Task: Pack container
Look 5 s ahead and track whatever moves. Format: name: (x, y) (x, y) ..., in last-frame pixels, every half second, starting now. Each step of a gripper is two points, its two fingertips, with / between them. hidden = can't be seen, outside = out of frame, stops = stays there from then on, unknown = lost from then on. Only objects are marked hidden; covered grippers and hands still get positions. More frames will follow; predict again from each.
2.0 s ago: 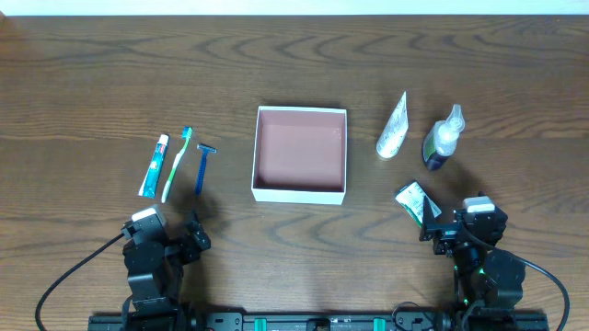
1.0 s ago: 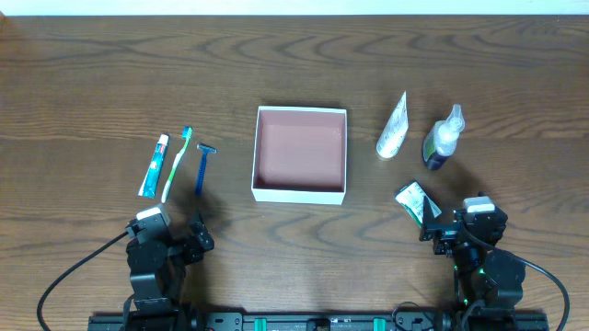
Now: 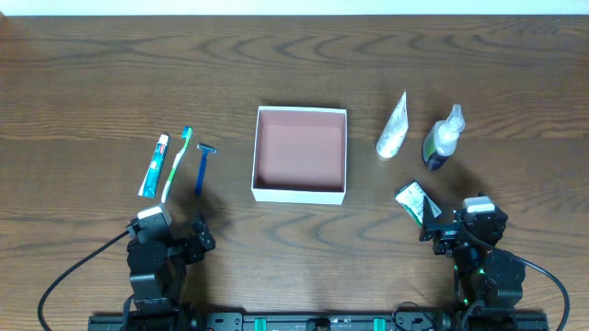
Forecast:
robot's left gripper: (155, 224)/(198, 211) (136, 182)/(186, 170) (112, 121)/(165, 116) (115, 152)/(160, 148) (130, 157)/(168, 162) (143, 157)/(159, 159) (142, 151)/(151, 151) (118, 112)/(149, 113) (136, 151)/(166, 152) (140, 161)/(157, 161) (148, 161)/(154, 161)

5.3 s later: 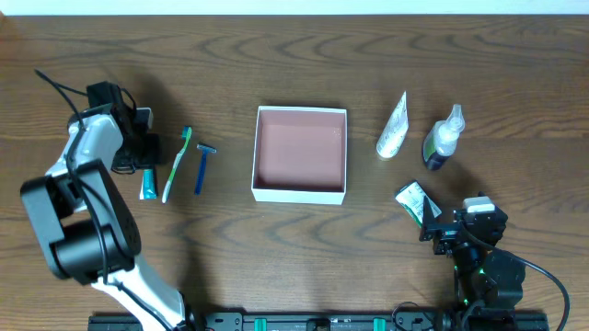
teal toothpaste tube: (148, 168) (195, 137) (257, 146) (279, 155) stops
green and white toothbrush: (177, 163) (177, 163) (177, 163) (177, 163) hidden hidden (177, 163) (178, 165) (181, 168) (183, 167) (215, 118)
robot's left gripper: (149, 161)/(150, 161) (188, 121)/(189, 121) (282, 136)/(283, 136) (277, 151)/(278, 151) (266, 141)/(284, 141) (177, 138)/(215, 138) (155, 155)/(187, 159) (171, 164)/(184, 166) (180, 165)/(189, 167) (183, 172)/(183, 172) (211, 120)/(212, 120)

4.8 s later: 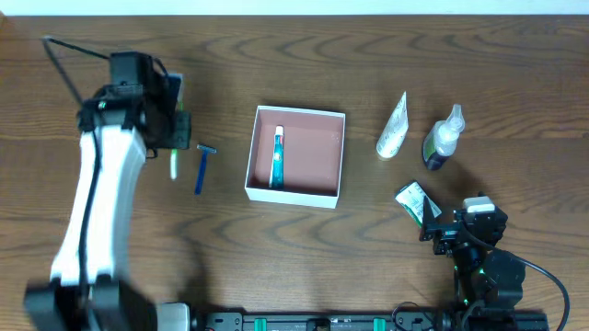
green and white toothbrush: (177, 127) (247, 125) (275, 144) (268, 154) stops
blue razor: (202, 166) (202, 166) hidden hidden hidden (202, 166) (202, 166) (202, 166) (202, 169) (233, 136) hidden
robot's left gripper: (176, 131)/(177, 131) (261, 118)/(262, 118) (276, 148)/(277, 148) (267, 152)/(270, 153) (262, 141)/(274, 144) (178, 130)/(215, 130) (192, 160)/(216, 164) (195, 174)/(209, 177) (201, 179)/(202, 179) (218, 134)/(220, 134) (286, 149)/(287, 149)

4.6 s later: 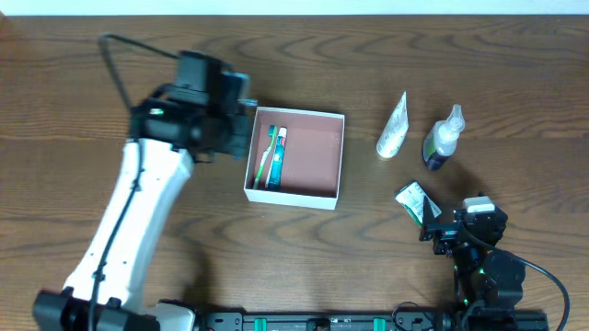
blue razor: (241, 128) hidden hidden hidden hidden (287, 169) stops
robot's left gripper: (241, 134)/(242, 134) (285, 155)/(286, 155) (278, 164)/(282, 164) (264, 132)/(291, 138) (126, 132)/(167, 124) (63, 166)/(122, 140) stops
robot's right gripper: (426, 199)/(476, 194) (426, 199)/(476, 194) (426, 199)/(476, 194) (427, 199)/(476, 194) (426, 199)/(476, 194) (424, 198)/(474, 192) (390, 216)/(426, 200) (402, 199)/(432, 182) (394, 187)/(430, 170) (406, 190)/(448, 192) (399, 192)/(444, 188)

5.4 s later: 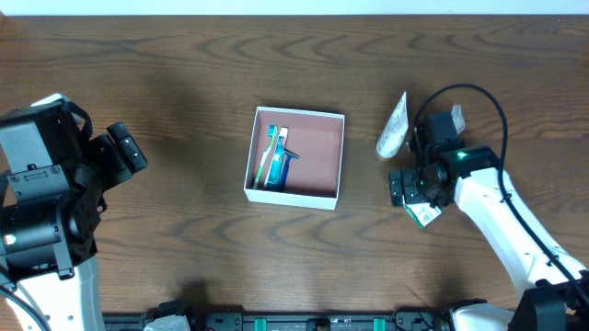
green and white soap packet: (418, 203) (418, 203) (417, 204) (415, 200) (410, 191) (341, 162) (284, 139) (277, 142) (269, 146) stops
robot's right gripper: (397, 193)/(441, 190) (395, 203)/(436, 201) (402, 207)/(431, 207) (408, 213)/(428, 214) (398, 195)/(418, 193) (315, 172)/(333, 166) (270, 144)/(288, 143) (257, 149)/(280, 150) (263, 139)/(293, 133) (381, 111)/(415, 111) (397, 112)/(419, 113)

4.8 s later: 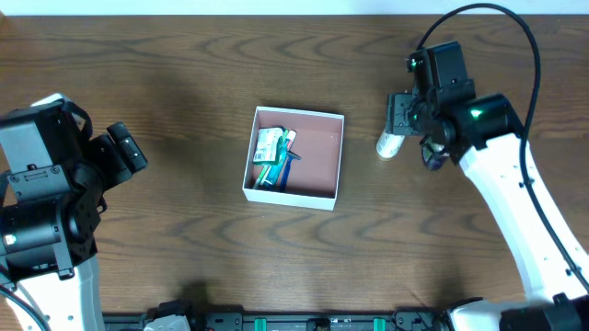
white cream tube: (393, 131) (395, 131) (388, 112) (361, 116) (333, 120) (330, 120) stops
robot's right gripper: (393, 110)/(426, 111) (403, 112)/(403, 112) (399, 108)/(399, 108) (327, 116)/(327, 116) (337, 107)/(337, 107) (316, 107)/(363, 97) (434, 94)/(490, 103) (447, 115)/(489, 125) (436, 130)/(470, 136) (432, 131)/(463, 137) (438, 133)/(455, 136)

